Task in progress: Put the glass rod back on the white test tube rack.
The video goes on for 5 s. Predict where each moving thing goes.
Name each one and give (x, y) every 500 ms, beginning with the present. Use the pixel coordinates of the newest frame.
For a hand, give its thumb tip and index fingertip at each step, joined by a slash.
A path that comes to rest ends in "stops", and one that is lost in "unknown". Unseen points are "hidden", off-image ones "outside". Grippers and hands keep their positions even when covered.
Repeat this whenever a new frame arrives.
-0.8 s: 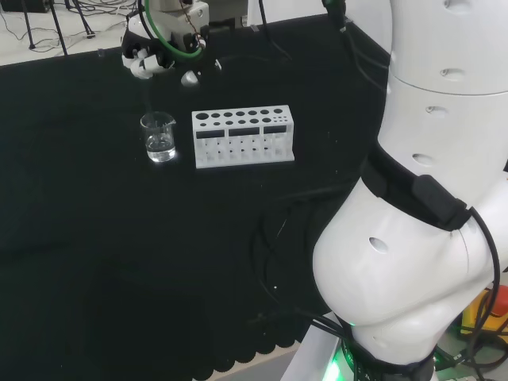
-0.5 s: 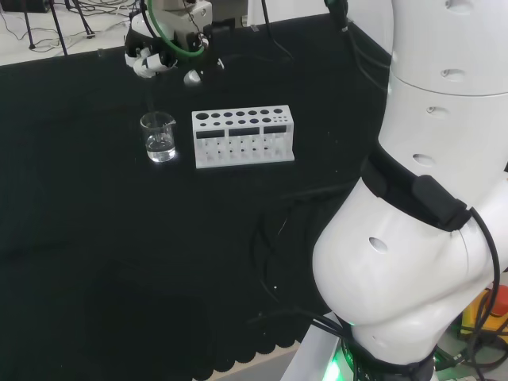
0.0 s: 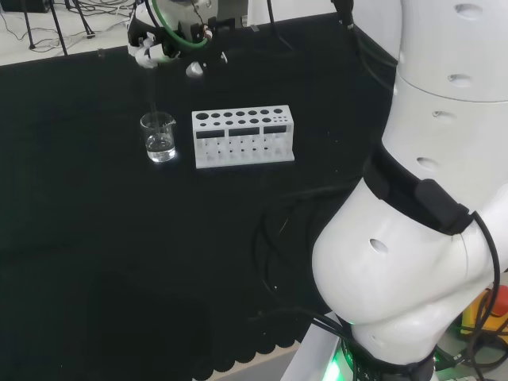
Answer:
clear glass rod: (152, 90) (158, 72) (174, 56) (207, 52) (220, 56) (214, 61) (209, 66) (210, 70) (212, 75) (214, 83) (215, 93)
robot hand: (141, 54)/(148, 63) (149, 35)/(156, 43) (166, 19)/(173, 27) (198, 15)/(206, 23) (211, 20)/(218, 27) (205, 24)/(212, 32) (200, 29)/(207, 37) (200, 33)/(208, 40) (202, 38)/(210, 45) (204, 46)/(211, 54) (207, 56)/(214, 64)

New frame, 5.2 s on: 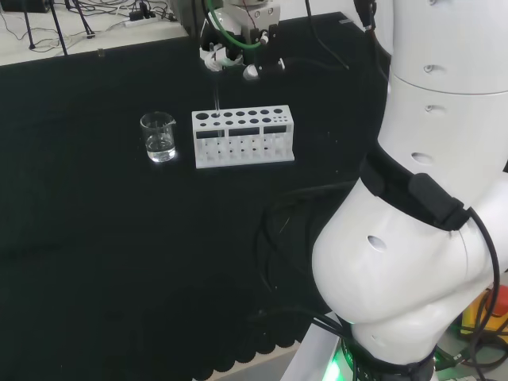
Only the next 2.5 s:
robot hand: (208, 59)/(215, 67) (210, 64)/(217, 71) (207, 68)/(214, 76) (209, 67)/(217, 80) (207, 59)/(221, 80) (206, 50)/(222, 75)

